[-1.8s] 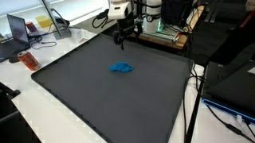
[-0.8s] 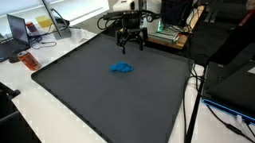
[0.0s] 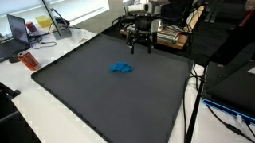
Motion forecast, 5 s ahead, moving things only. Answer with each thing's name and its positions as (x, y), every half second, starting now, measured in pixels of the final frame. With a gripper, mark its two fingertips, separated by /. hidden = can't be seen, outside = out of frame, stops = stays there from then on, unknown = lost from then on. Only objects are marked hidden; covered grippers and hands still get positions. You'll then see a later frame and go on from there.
gripper: (133, 54)/(149, 54) (133, 56)/(149, 57) (129, 56)/(143, 58) (127, 57)/(142, 60) (127, 56)/(141, 59) (125, 55)/(139, 59) (126, 58)/(140, 61) (123, 58)/(137, 59) (121, 58)/(134, 59) (119, 60)/(132, 59) (116, 61)/(130, 60)

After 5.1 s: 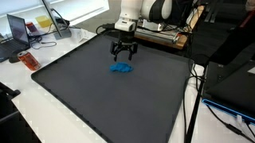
gripper: (116, 61)/(129, 60) (114, 61)/(128, 59) (118, 61)/(133, 58) (118, 61)/(133, 58) (119, 62)/(133, 57) (125, 59)/(139, 53) (127, 59)/(142, 53) (126, 59)/(141, 54) (127, 61)/(143, 57) (129, 65)/(144, 62) (130, 66)/(145, 64)

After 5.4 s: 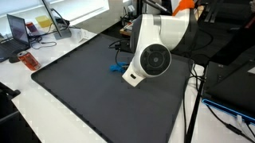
gripper: (128, 67)/(144, 66) (124, 67)/(139, 66) (117, 66)/(132, 66) (114, 65)/(128, 67) (112, 67)/(125, 71) (112, 68)/(123, 72) (113, 68)/(121, 72) (113, 66)/(120, 70) (113, 66)/(120, 70) (113, 65)/(120, 69) (110, 61)/(116, 66)

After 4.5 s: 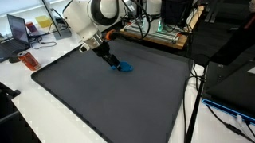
gripper: (113, 65)/(120, 69) (111, 62)/(116, 66) (108, 60)/(110, 65) (108, 59)/(107, 66) (109, 59)/(106, 66) (108, 57)/(104, 65) (110, 54)/(105, 63) (109, 48)/(104, 58) (109, 44)/(103, 53) (114, 44)/(109, 54) (120, 45)/(116, 56)

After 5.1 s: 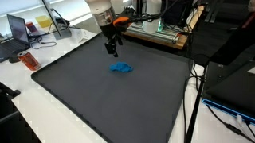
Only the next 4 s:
gripper: (121, 45)/(116, 56) (122, 45)/(118, 56) (125, 45)/(121, 57) (133, 45)/(128, 57) (134, 45)/(132, 57) (130, 43)/(134, 54) (126, 37)/(136, 46) (126, 27)/(139, 34) (121, 18)/(137, 25)

